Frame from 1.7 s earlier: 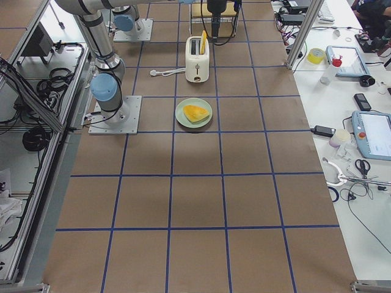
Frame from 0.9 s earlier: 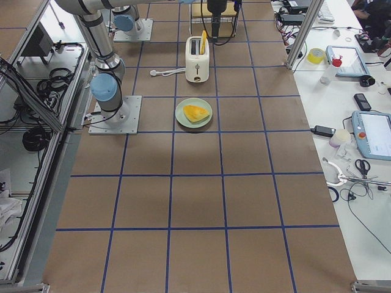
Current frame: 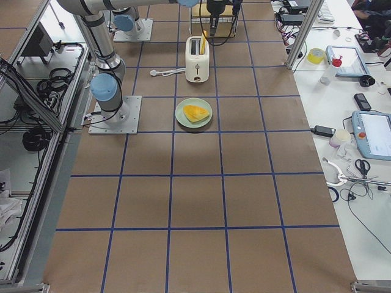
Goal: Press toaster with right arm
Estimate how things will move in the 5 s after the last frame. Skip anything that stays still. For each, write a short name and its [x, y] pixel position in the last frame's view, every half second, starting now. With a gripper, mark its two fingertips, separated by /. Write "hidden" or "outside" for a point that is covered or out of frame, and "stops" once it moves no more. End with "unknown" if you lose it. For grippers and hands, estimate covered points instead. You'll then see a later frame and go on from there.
robot's right gripper: [213, 31]/[212, 36] [212, 29]/[212, 29] [209, 34]/[209, 34] [206, 48]/[206, 49] [202, 56]/[202, 56] [199, 59]/[199, 59] [199, 62]/[199, 62] [199, 63]/[199, 63] stops

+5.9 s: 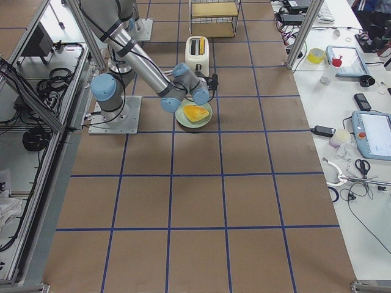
robot's right gripper: [198, 70]/[198, 70] [197, 71]/[197, 71] [197, 72]/[197, 72] [197, 71]/[197, 72] [199, 70]/[199, 70] [202, 69]/[202, 69] [209, 68]/[209, 68] [215, 62]/[215, 62] [217, 59]/[217, 59] stops

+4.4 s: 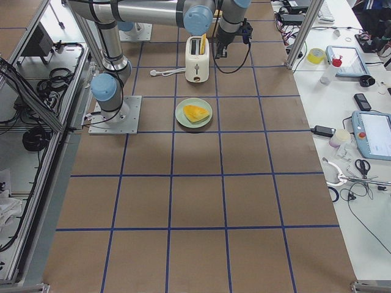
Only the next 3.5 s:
robot's right gripper: [217, 58]/[217, 58] [217, 57]/[217, 57] [216, 56]/[216, 56] [218, 49]/[218, 49] [223, 47]/[223, 47] [226, 42]/[226, 50] [226, 38]/[227, 51] [226, 38]/[227, 50]

